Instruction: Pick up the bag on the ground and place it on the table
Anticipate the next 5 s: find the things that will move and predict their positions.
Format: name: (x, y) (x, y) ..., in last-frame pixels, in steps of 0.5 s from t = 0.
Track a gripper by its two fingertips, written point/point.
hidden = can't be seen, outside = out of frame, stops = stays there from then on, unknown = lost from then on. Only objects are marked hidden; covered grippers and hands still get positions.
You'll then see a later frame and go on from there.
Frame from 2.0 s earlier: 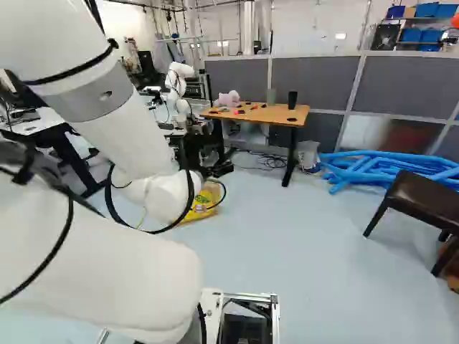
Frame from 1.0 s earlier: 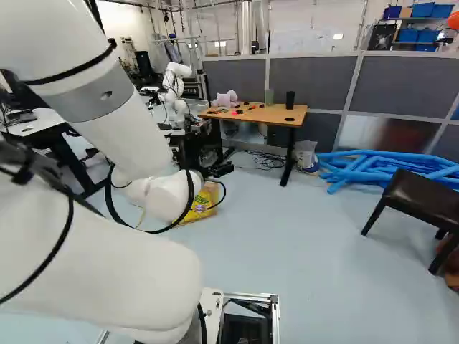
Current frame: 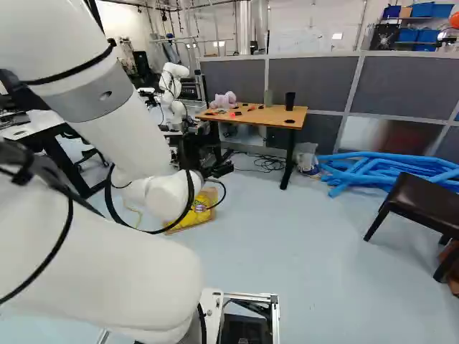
yellow lemon-print tote bag: (189, 211) (197, 214) (206, 218) (223, 224) (225, 234) (225, 245) stops
black gripper with orange fingertips: (192, 171)/(232, 168) (192, 171)/(232, 168) (192, 171)/(232, 168) (192, 171)/(232, 168) (192, 171)/(232, 168) (193, 170)/(233, 167) (197, 166)/(237, 164) (198, 166)/(237, 166) (199, 168)/(237, 169) (201, 174)/(237, 175) (202, 181)/(236, 182)

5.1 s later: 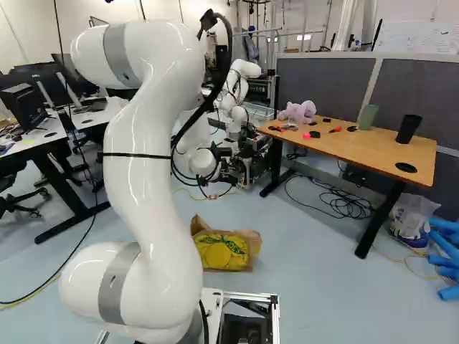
black gripper with orange fingertips: (202, 183)/(236, 183) (206, 193)/(235, 193) (208, 204)/(234, 204) (208, 209)/(234, 212) (210, 213)/(233, 219) (215, 215)/(230, 227) (219, 220)/(226, 235) (220, 226)/(221, 241) (219, 230)/(218, 245) (219, 233)/(218, 249) (220, 236)/(219, 250)

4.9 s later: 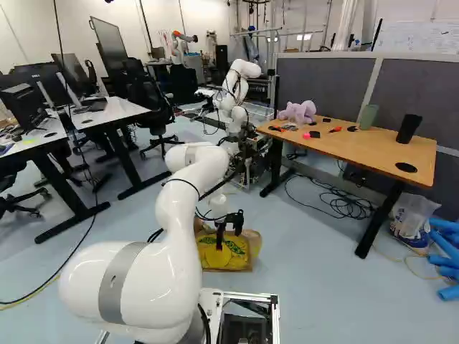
yellow lemon-print tote bag: (225, 248) (225, 248) (225, 246) (225, 245) (224, 242) (224, 237) (223, 232) (222, 229) (222, 224) (221, 219) (219, 216)
black gripper with orange fingertips: (219, 235)/(219, 251) (220, 239)/(220, 247) (220, 238)/(220, 243) (220, 236)/(220, 239) (220, 234)/(220, 236) (220, 230)/(220, 232) (219, 226)/(219, 229) (220, 222)/(220, 224) (221, 217)/(221, 219) (220, 211)/(220, 214) (219, 209)/(219, 211)

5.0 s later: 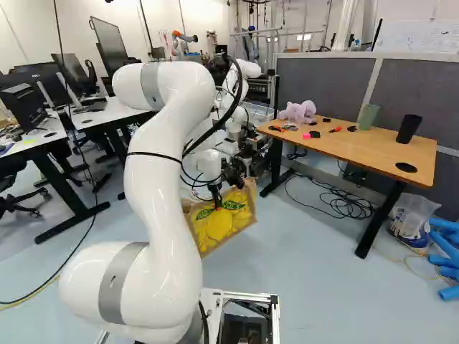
yellow lemon-print tote bag: (219, 216) (217, 212) (214, 207) (212, 202) (210, 198) (207, 193) (205, 188) (203, 184) (202, 180) (202, 174) (200, 168)
black gripper with orange fingertips: (219, 209)/(219, 211) (217, 204)/(217, 206) (216, 200)/(216, 202) (216, 194)/(216, 197) (214, 189)/(214, 191) (213, 183)/(213, 185) (212, 178)/(212, 180) (210, 174)/(210, 176) (210, 168)/(210, 170) (210, 162)/(210, 164) (208, 156)/(208, 158)

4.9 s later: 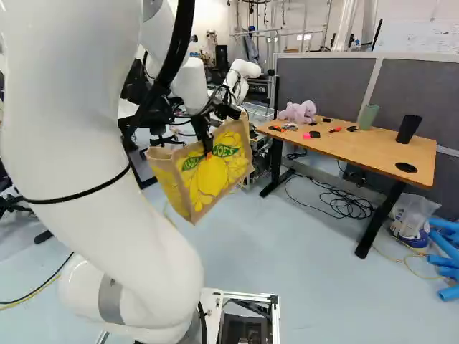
yellow lemon-print tote bag: (201, 169) (198, 166) (195, 163) (192, 158) (191, 151) (191, 143) stops
black gripper with orange fingertips: (209, 156)/(209, 158) (207, 153)/(207, 155) (204, 149)/(204, 151) (203, 143)/(203, 145) (203, 136)/(203, 138) (203, 128)/(203, 130) stops

